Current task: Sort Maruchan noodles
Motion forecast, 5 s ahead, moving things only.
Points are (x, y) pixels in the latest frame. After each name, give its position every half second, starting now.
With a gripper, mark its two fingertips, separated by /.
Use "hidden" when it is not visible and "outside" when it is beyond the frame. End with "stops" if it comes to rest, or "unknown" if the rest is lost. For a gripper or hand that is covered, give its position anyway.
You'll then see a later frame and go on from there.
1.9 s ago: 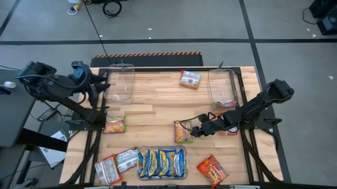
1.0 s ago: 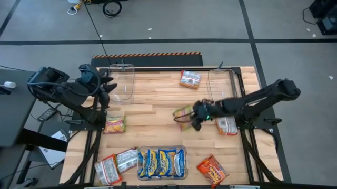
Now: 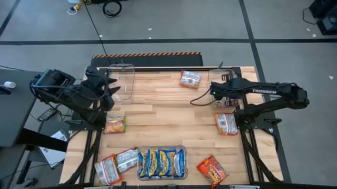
green and pink noodle packet: hidden hidden (222, 90) (221, 89) (222, 89) (222, 89) (212, 94) (205, 106) (202, 122) stops
robot's left gripper: (117, 81)/(121, 87) (119, 89)/(122, 95) (121, 93)/(124, 99) (121, 93)/(124, 99) (121, 91)/(124, 98) (121, 93)/(123, 99) (122, 88)/(127, 93) (125, 85)/(130, 91) (119, 83)/(122, 89) (107, 72)/(110, 78) (104, 69)/(108, 75)
robot's right gripper: (226, 89)/(226, 88) (225, 99)/(225, 96) (226, 98)/(227, 95) (218, 83)/(222, 82) (215, 81)/(220, 80) (217, 83)/(219, 83) (218, 73)/(218, 73) (197, 104)/(197, 104) (194, 122)/(196, 121) (191, 115)/(190, 111) (195, 121)/(191, 116)

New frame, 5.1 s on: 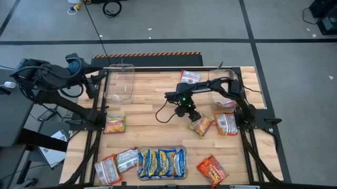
green and pink noodle packet: (202, 124) (202, 125) (202, 125) (200, 110) (215, 88) (221, 96) (221, 100) stops
clear plastic container: (223, 89) (223, 89) (223, 89) (223, 89) (223, 89) (222, 89) (221, 93) stops
robot's left gripper: (104, 68)/(108, 75) (104, 68)/(108, 75) (103, 67)/(107, 73) (102, 66)/(107, 72) (102, 64)/(106, 70) (107, 67)/(111, 73) (118, 74)/(122, 80) (118, 75)/(123, 80) (118, 75)/(122, 80) (115, 73)/(119, 78) (113, 72)/(118, 78)
robot's right gripper: (195, 122)/(192, 117) (198, 123)/(195, 119) (198, 123)/(197, 121) (199, 111)/(199, 111) (223, 83)/(223, 83) (222, 94)/(222, 94) (223, 105)/(224, 105) (225, 107)/(227, 105) (227, 106)/(231, 103) (203, 83)/(207, 80) (194, 91)/(198, 89)

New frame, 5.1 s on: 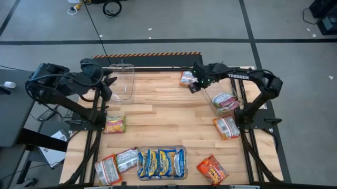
green and pink noodle packet: (114, 124) (114, 124) (114, 124) (115, 125) (116, 125) (147, 122) (148, 121) (147, 121) (147, 121) (146, 120) (161, 95)
robot's left gripper: (113, 72)/(118, 78) (119, 94)/(122, 101) (112, 124)/(117, 129) (107, 131)/(112, 133) (114, 126)/(120, 128) (148, 115)/(153, 117) (133, 133)/(138, 137) (122, 129)/(125, 133) (126, 105)/(129, 110) (123, 89)/(127, 92) (124, 81)/(128, 84)
robot's right gripper: (195, 89)/(200, 87) (204, 78)/(209, 76) (197, 73)/(201, 70) (197, 93)/(199, 88) (199, 99)/(201, 94) (192, 104)/(193, 99) (160, 112)/(161, 107) (145, 114)/(148, 108) (147, 119)/(149, 114) (146, 117)/(147, 115) (157, 91)/(157, 91)

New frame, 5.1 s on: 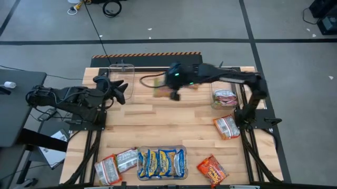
green and pink noodle packet: (165, 88) (210, 68) (223, 87) (224, 89) (224, 89) (225, 89) (225, 89) (225, 89) (225, 89) (225, 89) hidden
green and pink noodle packet: (127, 160) (127, 160) (127, 160) (127, 160) (127, 160) (127, 160) (127, 160) (127, 159) (127, 159) (140, 144) (153, 117)
clear container of blue noodle packets: (162, 163) (162, 163) (162, 163) (162, 163) (162, 163) (162, 163) (162, 163) (162, 163) (162, 163) (168, 162) (176, 161)
robot's left gripper: (124, 81)/(129, 84) (138, 82)/(141, 87) (146, 82)/(150, 87) (146, 82)/(149, 86) (146, 82)/(149, 86) (146, 84)/(149, 89) (139, 116)/(141, 120) (123, 160)/(127, 165) (122, 167)/(122, 168) (136, 144)/(136, 144) (148, 124)/(149, 125)
robot's right gripper: (166, 85)/(166, 85) (211, 68)/(211, 68) (222, 77)/(222, 76) (223, 87)/(223, 86) (226, 95)/(226, 92) (226, 95)/(227, 89) (220, 87)/(222, 80) (211, 83)/(213, 75) (213, 86)/(214, 78) (212, 89)/(213, 81) (206, 104)/(206, 96)

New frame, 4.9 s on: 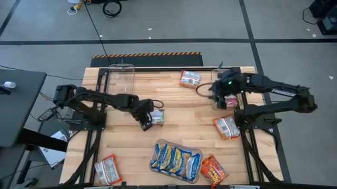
green and pink noodle packet: (153, 117) (153, 117) (153, 117) (152, 117) (152, 117) (153, 117) (152, 117) (150, 114) (166, 99) (167, 99) (158, 104)
clear container of blue noodle packets: (176, 161) (176, 161) (175, 161) (166, 155) (163, 154) stops
robot's left gripper: (148, 122)/(148, 123) (150, 121)/(151, 123) (149, 116)/(148, 123) (134, 121)/(134, 127) (128, 124)/(130, 129) (131, 118)/(131, 124) (126, 109)/(127, 114) (124, 107)/(125, 112) (133, 98)/(134, 105) (133, 91)/(135, 98) (131, 95)/(133, 101)
robot's right gripper: (208, 98)/(208, 91) (209, 133)/(207, 126) (205, 161)/(204, 154) (191, 141)/(191, 133) (172, 119)/(173, 112) (155, 122)/(155, 115) (153, 124)/(152, 119) (152, 111)/(152, 111) (161, 91)/(161, 91) (174, 102)/(174, 102) (158, 93)/(161, 91)

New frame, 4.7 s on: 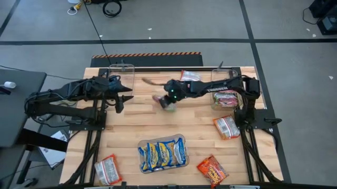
green and pink noodle packet: (164, 103) (154, 105) (143, 106) (137, 107) (146, 104) (181, 94) (220, 82) (224, 82) stops
robot's left gripper: (132, 91)/(134, 97) (127, 101)/(128, 106) (124, 103)/(126, 109) (126, 101)/(128, 106) (130, 99)/(132, 104) (138, 99)/(139, 105) (152, 98)/(153, 103) (157, 103)/(158, 108) (153, 99)/(154, 105) (143, 89)/(144, 95) (130, 88)/(131, 94)
robot's right gripper: (163, 101)/(164, 101) (160, 98)/(162, 92) (150, 111)/(148, 105) (143, 111)/(141, 107) (145, 108)/(145, 108) (192, 86)/(192, 86) (224, 77)/(224, 77) (223, 74)/(223, 74) (226, 75)/(227, 72) (201, 81)/(203, 76) (188, 82)/(191, 75)

